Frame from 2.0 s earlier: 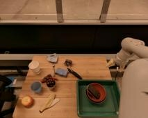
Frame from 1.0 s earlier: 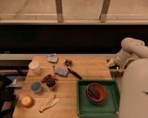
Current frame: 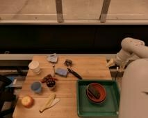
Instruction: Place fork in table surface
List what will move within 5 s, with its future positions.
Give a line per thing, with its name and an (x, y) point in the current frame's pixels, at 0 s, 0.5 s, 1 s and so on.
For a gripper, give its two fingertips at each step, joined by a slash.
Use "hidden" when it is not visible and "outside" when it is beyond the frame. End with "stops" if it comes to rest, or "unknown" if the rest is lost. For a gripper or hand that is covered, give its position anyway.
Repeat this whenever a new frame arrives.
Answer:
robot's right gripper: (108, 67)/(121, 70) (104, 63)/(117, 66) (90, 59)/(102, 60) (75, 60)/(86, 58) (75, 60)/(86, 58) (70, 59)/(82, 56) (55, 60)/(66, 55) (47, 66)/(57, 58) (49, 67)/(58, 59) (47, 69)/(57, 62) (46, 71)/(57, 65)

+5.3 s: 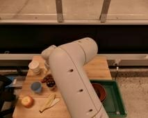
metal fork: hidden hidden hidden hidden hidden hidden (55, 56) (55, 53) (55, 52) (53, 53) (50, 56)
robot's right gripper: (46, 73)/(57, 67) (46, 73)/(56, 67) (49, 71)/(55, 67) (52, 69)/(53, 68) (52, 69)/(53, 68) (53, 68)/(53, 68) (54, 58)/(55, 58) (57, 49)/(57, 49) (56, 50)/(57, 50) (56, 51)/(56, 51) (52, 54)/(53, 54)

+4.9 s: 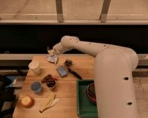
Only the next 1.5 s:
metal fork: (52, 55) (45, 62) (44, 68) (45, 72)
robot's right gripper: (53, 53)/(53, 53) (46, 59)/(47, 59) (44, 66)/(45, 65) (44, 70)/(49, 68)

